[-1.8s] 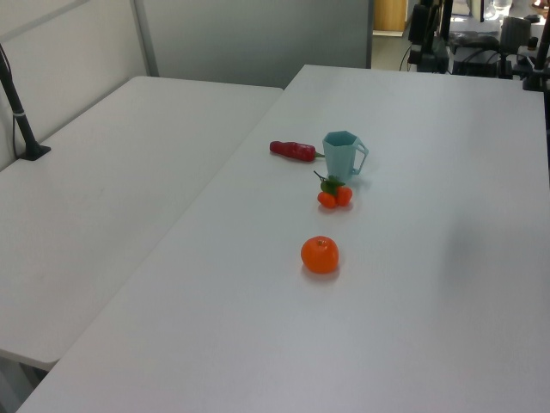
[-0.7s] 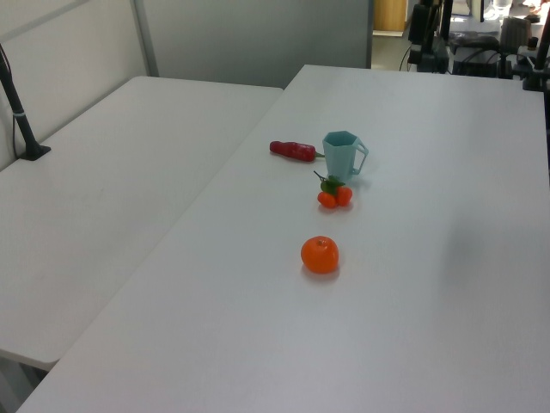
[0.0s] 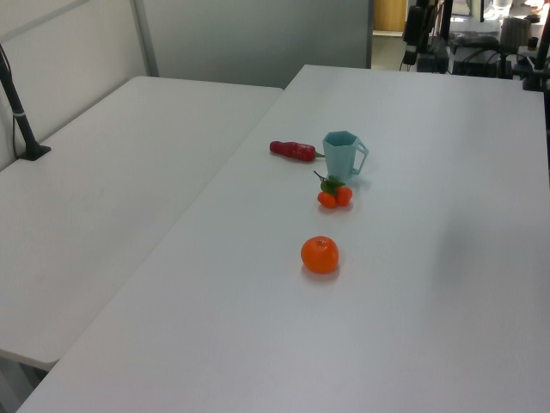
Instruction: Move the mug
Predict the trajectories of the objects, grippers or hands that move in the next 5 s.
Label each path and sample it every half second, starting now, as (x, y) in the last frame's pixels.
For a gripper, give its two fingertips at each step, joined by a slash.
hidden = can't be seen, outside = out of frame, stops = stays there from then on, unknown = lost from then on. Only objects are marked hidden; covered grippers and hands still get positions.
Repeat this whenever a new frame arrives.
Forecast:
gripper: (421, 53)/(411, 64) (398, 69)/(388, 79) (380, 97)/(369, 107) (378, 113)/(367, 123) (378, 129)/(368, 140) (374, 139)/(365, 150) (372, 143)/(363, 155) (368, 151)/(359, 164) (364, 155)/(357, 165) stops

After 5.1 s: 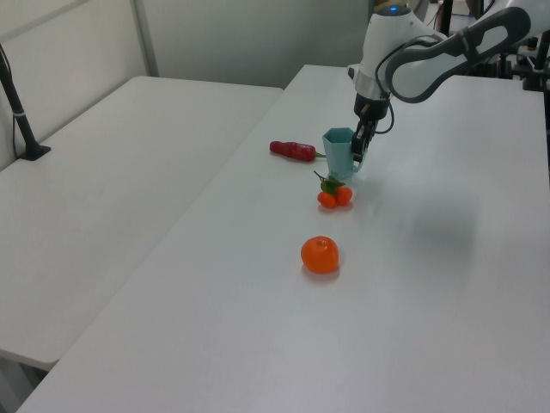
teal hexagonal mug: (343, 152) (353, 122) (381, 90) (429, 81) (457, 107) (464, 138) (460, 159) (449, 172) (445, 176) stops
gripper: (362, 156)/(358, 161) (366, 130)/(363, 135) (401, 88)/(399, 92) (453, 71)/(453, 75) (486, 103)/(488, 108) (488, 135)/(490, 140) (485, 157)/(488, 163) (472, 170)/(474, 176) (466, 174)/(468, 180) (466, 175)/(470, 185) (467, 156)/(474, 176)

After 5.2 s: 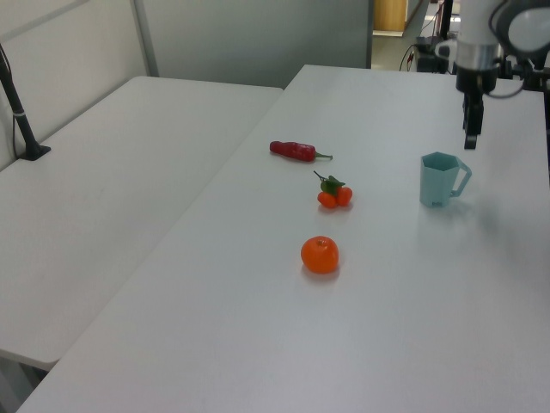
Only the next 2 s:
gripper: (468, 132)/(471, 151) (472, 61)/(470, 74) (474, 40)/(462, 51) (431, 45)/(416, 55) (416, 47)/(404, 57)

